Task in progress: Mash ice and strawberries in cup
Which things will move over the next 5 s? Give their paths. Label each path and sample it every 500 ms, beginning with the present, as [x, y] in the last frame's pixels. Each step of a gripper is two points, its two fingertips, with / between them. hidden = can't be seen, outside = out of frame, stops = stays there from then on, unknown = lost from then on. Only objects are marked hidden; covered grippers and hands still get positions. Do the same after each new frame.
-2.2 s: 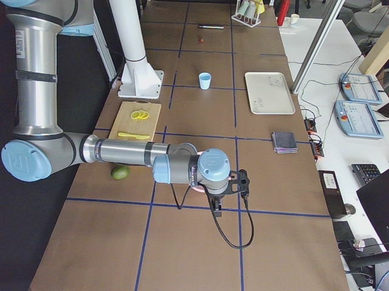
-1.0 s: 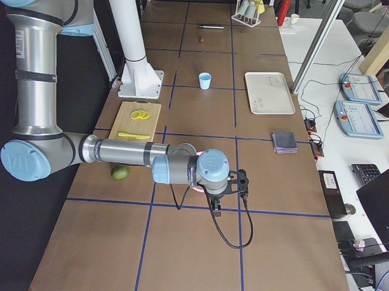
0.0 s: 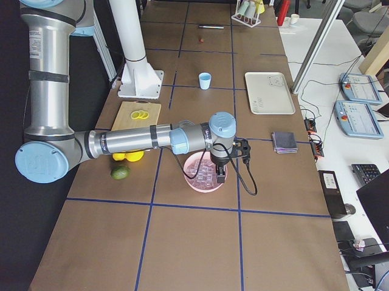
clear ice cube: [214, 179] [214, 179] [214, 179] [214, 179] [214, 179] [214, 179] [214, 179] [216, 171] [223, 146] [230, 121] [230, 96]
robot's right gripper: [218, 162]/[220, 181] [215, 161]/[215, 176] [215, 168]/[215, 177] [213, 170]/[214, 179] [213, 170]/[213, 179] [212, 171]/[212, 181] [210, 173]/[211, 182] [211, 174]/[211, 179] [220, 164]/[220, 169] [234, 131]/[234, 135] [229, 90]/[229, 94]

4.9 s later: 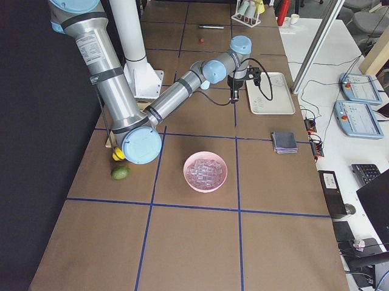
clear ice cube: [235, 102] [217, 80] [210, 73] [207, 73] [206, 74] [206, 74] hidden hidden hidden hidden hidden
robot's right gripper: [232, 98]/[232, 102] [218, 77]/[217, 80] [211, 70]/[210, 73] [207, 71]/[207, 74] [207, 72]/[206, 74] [207, 70]/[206, 74] [207, 65]/[206, 75] [209, 63]/[207, 73] [215, 66]/[213, 77] [218, 81]/[218, 94] [214, 112]/[216, 126]

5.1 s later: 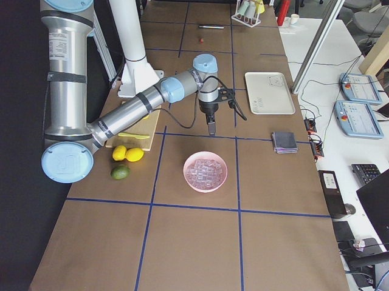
clear ice cube: [202, 181] [202, 181] [202, 181] [202, 181] [202, 181] [202, 181] [202, 181] [205, 172] [209, 157] [213, 142] [214, 121]
robot's right gripper: [210, 121]/[212, 135] [201, 145]/[204, 161] [198, 163]/[200, 179] [201, 166]/[203, 179] [200, 167]/[201, 179] [198, 170]/[200, 181] [199, 172]/[201, 181] [199, 174]/[201, 181] [200, 172]/[201, 176] [204, 151]/[205, 155] [219, 106]/[220, 110]

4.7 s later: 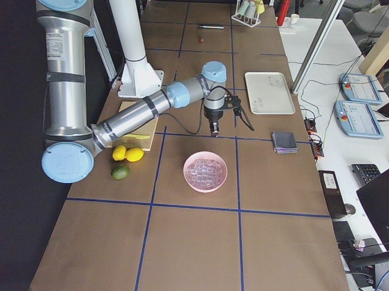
clear ice cube: [215, 135] [212, 110] [209, 84] [207, 71] [205, 71] [204, 73] [204, 74] hidden hidden hidden hidden
robot's right gripper: [213, 132]/[213, 136] [218, 89]/[218, 92] [211, 71]/[210, 74] [209, 70]/[208, 72] [205, 71]/[205, 73] [205, 71]/[204, 73] [205, 66]/[204, 74] [209, 64]/[207, 74] [212, 71]/[210, 84] [213, 95]/[211, 109] [213, 126]/[211, 142]

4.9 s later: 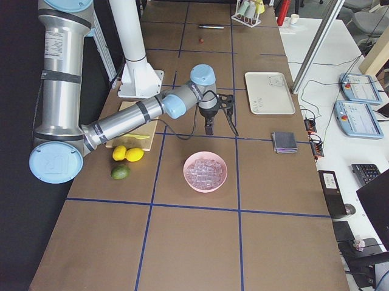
clear ice cube: [204, 173] [204, 173] [204, 173] [204, 173] [204, 173] [204, 173] [204, 173] [205, 169] [206, 163] [208, 142] [211, 113]
robot's right gripper: [212, 118]/[211, 135] [213, 141]/[210, 158] [209, 152]/[207, 168] [206, 156]/[204, 172] [206, 161]/[204, 174] [206, 165]/[205, 174] [206, 165]/[204, 174] [205, 166]/[204, 173] [206, 163]/[206, 166] [215, 137]/[215, 141] [220, 101]/[221, 104]

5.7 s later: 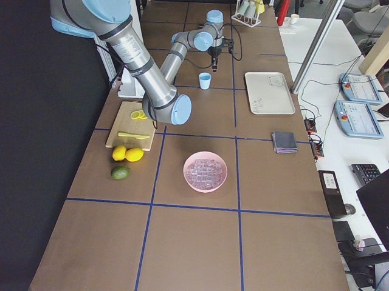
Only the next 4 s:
clear ice cube: [215, 71] [209, 70] [207, 73] [206, 75] [205, 78] hidden hidden hidden hidden
robot's left gripper: outside outside outside outside outside outside outside [212, 9]/[211, 12] [209, 25]/[209, 30]
robot's right gripper: [214, 69]/[214, 71] [209, 69]/[209, 71] [206, 72]/[206, 74] [206, 74]/[206, 76] [206, 70]/[205, 77] [210, 64]/[210, 73] [222, 67]/[223, 77] [238, 85]/[242, 97] [246, 117]/[254, 132]

